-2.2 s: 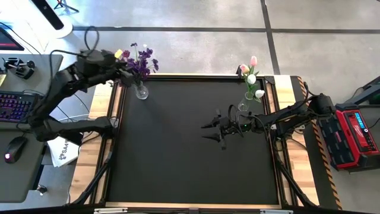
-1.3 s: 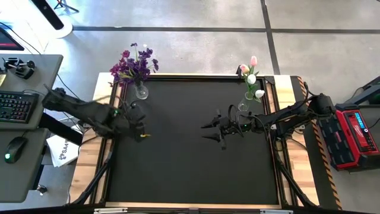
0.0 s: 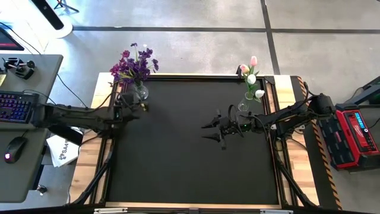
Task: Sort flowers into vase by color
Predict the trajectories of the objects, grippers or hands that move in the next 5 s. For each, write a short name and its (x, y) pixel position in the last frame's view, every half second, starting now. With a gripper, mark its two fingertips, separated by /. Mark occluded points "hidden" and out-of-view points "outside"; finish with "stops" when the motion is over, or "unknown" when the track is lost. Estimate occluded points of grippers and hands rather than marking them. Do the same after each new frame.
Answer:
glass vase with purple flowers: (137, 70) (137, 70) (137, 69) (139, 68) (140, 68) (143, 69) (145, 69) (145, 70) (145, 70) (146, 70) (150, 68)
left gripper: (132, 96)/(145, 101) (133, 89)/(146, 91) (136, 85)/(146, 87) (139, 83)/(146, 86) (140, 83)/(147, 86) (142, 84)/(149, 87) (141, 86)/(152, 92) (141, 86)/(154, 93) (143, 84)/(154, 90) (146, 83)/(155, 87) (150, 81)/(156, 85)

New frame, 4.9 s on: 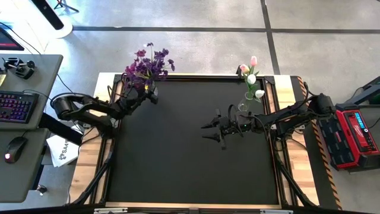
glass vase with purple flowers: (149, 70) (153, 66) (159, 66) (162, 67) (162, 68) (161, 68) stops
left gripper: (149, 81)/(156, 86) (153, 79)/(159, 83) (158, 79)/(165, 84) (161, 81)/(167, 85) (160, 82)/(167, 86) (159, 82)/(166, 86) (158, 83)/(165, 87) (155, 83)/(164, 88) (152, 85)/(163, 91) (151, 89)/(162, 95) (153, 89)/(164, 93)

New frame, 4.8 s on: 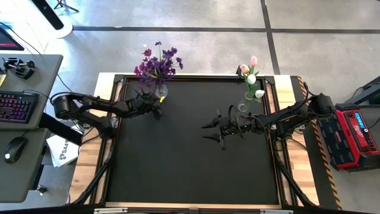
left gripper: (151, 90)/(163, 95) (154, 87)/(164, 90) (155, 84)/(163, 86) (154, 84)/(162, 86) (152, 85)/(161, 87) (150, 90)/(162, 92) (151, 98)/(164, 100) (153, 106)/(165, 110) (155, 114)/(167, 119) stops
right gripper: (201, 128)/(201, 137) (201, 128)/(201, 137) (201, 128)/(201, 137) (201, 128)/(201, 137) (201, 128)/(201, 137) (201, 128)/(201, 137) (212, 124)/(211, 133) (231, 118)/(227, 126) (250, 112)/(243, 119) (253, 105)/(244, 111) (251, 99)/(242, 103)

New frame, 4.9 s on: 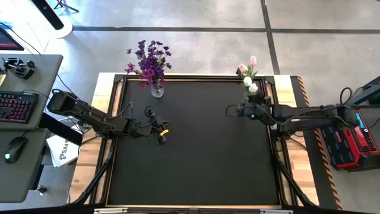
glass vase with pink and white tulips: (248, 86) (248, 85) (234, 79) (229, 75) (235, 74) (241, 74) (244, 72) (241, 71) stops
right gripper: (252, 99)/(242, 103) (249, 98)/(242, 101) (239, 92)/(233, 96) (237, 84)/(231, 88) (239, 84)/(234, 88) (242, 84)/(236, 88) (243, 83)/(238, 88) (242, 83)/(237, 87) (243, 83)/(236, 88) (244, 84)/(236, 90) (246, 87)/(236, 94)

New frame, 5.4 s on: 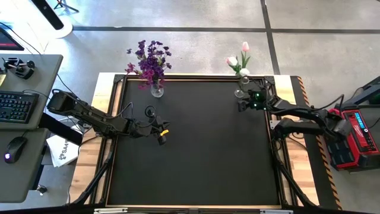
left gripper: (156, 116)/(167, 121) (164, 123)/(171, 127) (173, 130)/(175, 133) (169, 127)/(170, 129) (162, 122)/(163, 124) (159, 121)/(160, 122) (156, 120)/(156, 122) (152, 121)/(153, 123) (150, 122)/(151, 123) stops
right gripper: (247, 92)/(237, 99) (236, 108)/(231, 114) (225, 124)/(225, 129) (232, 128)/(233, 133) (240, 127)/(242, 132) (242, 121)/(243, 125) (241, 126)/(242, 131) (240, 131)/(241, 135) stops

